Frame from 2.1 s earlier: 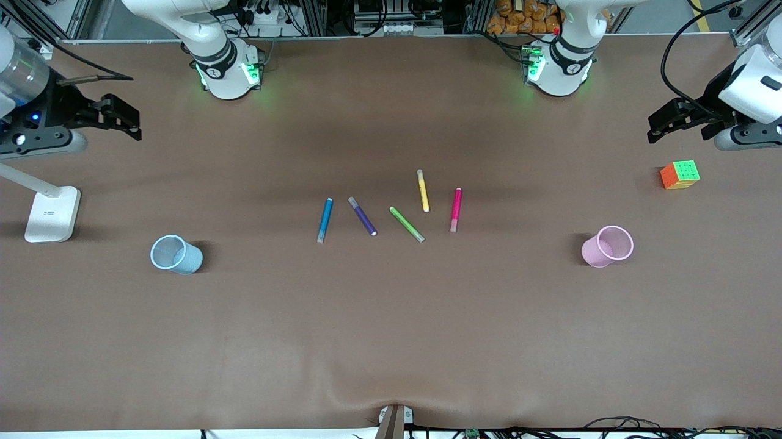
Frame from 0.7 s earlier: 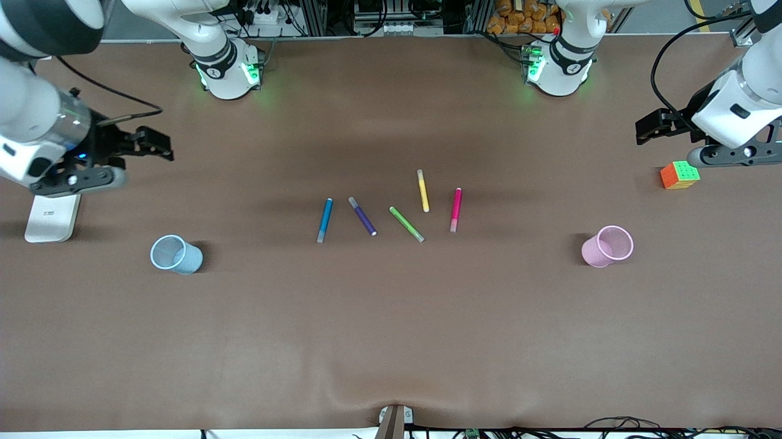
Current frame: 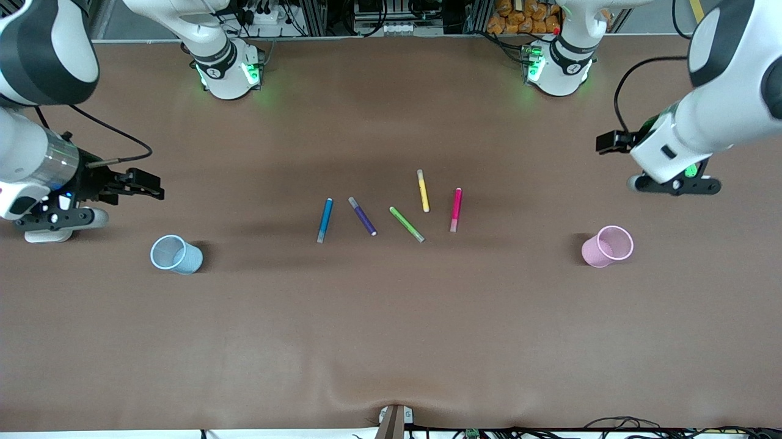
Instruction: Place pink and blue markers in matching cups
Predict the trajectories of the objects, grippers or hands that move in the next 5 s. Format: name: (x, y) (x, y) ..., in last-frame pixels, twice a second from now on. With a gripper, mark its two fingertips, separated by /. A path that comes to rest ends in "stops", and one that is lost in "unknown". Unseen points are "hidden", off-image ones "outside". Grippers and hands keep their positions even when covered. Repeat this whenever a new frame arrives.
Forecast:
robot's left gripper: (604, 153)/(650, 154) (582, 197)/(625, 201) (530, 224)/(568, 232) (496, 228)/(533, 234) (460, 210)/(493, 213) (453, 219)/(478, 221) (445, 212)/(463, 215) (444, 216)/(460, 219) (447, 216)/(453, 217) (451, 227)/(457, 228) (495, 240)/(502, 240)
robot's right gripper: (119, 201)/(162, 195) (136, 207)/(178, 201) (137, 208)/(179, 202) (137, 209)/(179, 203) (136, 210)/(178, 204) (165, 207)/(204, 206) (207, 226)/(243, 227) (252, 248)/(285, 249) (281, 244)/(313, 245) (294, 238)/(325, 238) (301, 232)/(332, 236)

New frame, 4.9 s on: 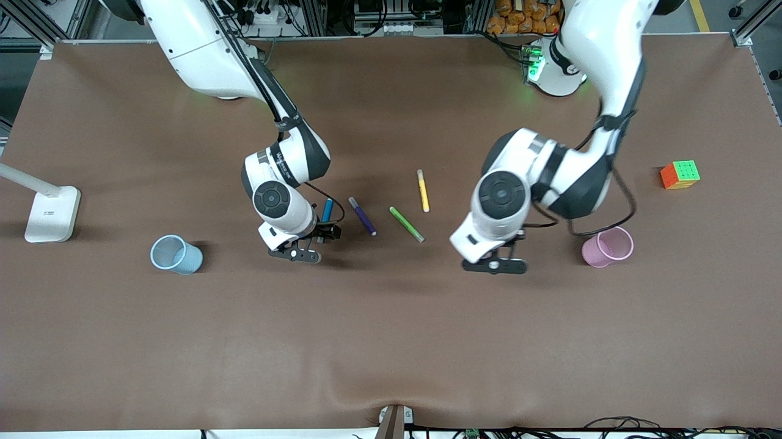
blue marker: (325, 221) (325, 221) (325, 221) (325, 221) (309, 231) (273, 244) (237, 250) (203, 254) (178, 253) (163, 248) (157, 246)
pink marker: hidden hidden (582, 223) (585, 210) (605, 213) (620, 215) (622, 223) (620, 232) (617, 240) (615, 246) (612, 250)
robot's left gripper: (486, 240)/(493, 240) (539, 242)/(547, 242) (584, 232)/(593, 233) (585, 218)/(593, 219) (598, 225)/(606, 227) (620, 221)/(627, 223) (618, 233)/(625, 236) (623, 242)/(629, 246) (620, 251)/(626, 255) (618, 257)/(624, 261) (615, 254)/(620, 259)
robot's right gripper: (301, 232)/(331, 236) (304, 232)/(334, 236) (306, 231)/(336, 234) (318, 233)/(325, 234) (306, 245)/(311, 245) (269, 258)/(275, 256) (233, 285)/(240, 281) (199, 274)/(206, 269) (186, 261)/(191, 254) (165, 250)/(169, 243) (160, 252)/(163, 245)

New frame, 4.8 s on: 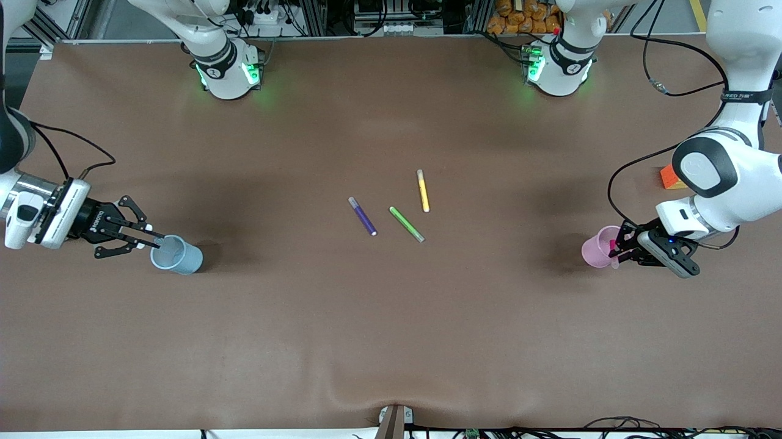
blue marker: (155, 245) (159, 247) (162, 249) (164, 251) (167, 253) (175, 256) stops
robot's left gripper: (613, 257)/(618, 262) (612, 252)/(617, 256) (607, 246)/(618, 257) (623, 242)/(651, 267) (655, 228)/(692, 244) (641, 216)/(685, 224) (648, 210)/(697, 213) (664, 201)/(716, 204) (651, 175)/(705, 176) (666, 153)/(717, 151) (685, 144)/(733, 139)
robot's right gripper: (161, 246)/(164, 239) (165, 259)/(168, 252) (166, 249)/(168, 242) (165, 247)/(167, 240) (162, 252)/(166, 234) (152, 264)/(161, 226) (155, 269)/(164, 231) (146, 266)/(158, 228) (137, 256)/(154, 219) (107, 237)/(136, 208) (83, 213)/(125, 201)

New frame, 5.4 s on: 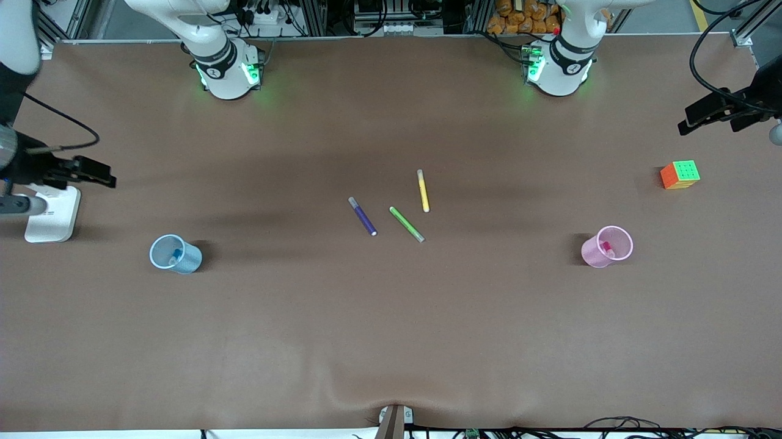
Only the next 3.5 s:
robot's left gripper: (683, 134)/(732, 129) (664, 136)/(711, 130) (666, 134)/(714, 127) (671, 135)/(721, 128) stops
robot's right gripper: (69, 186)/(114, 184) (35, 163)/(86, 166) (28, 157)/(79, 160) (34, 152)/(85, 155) stops

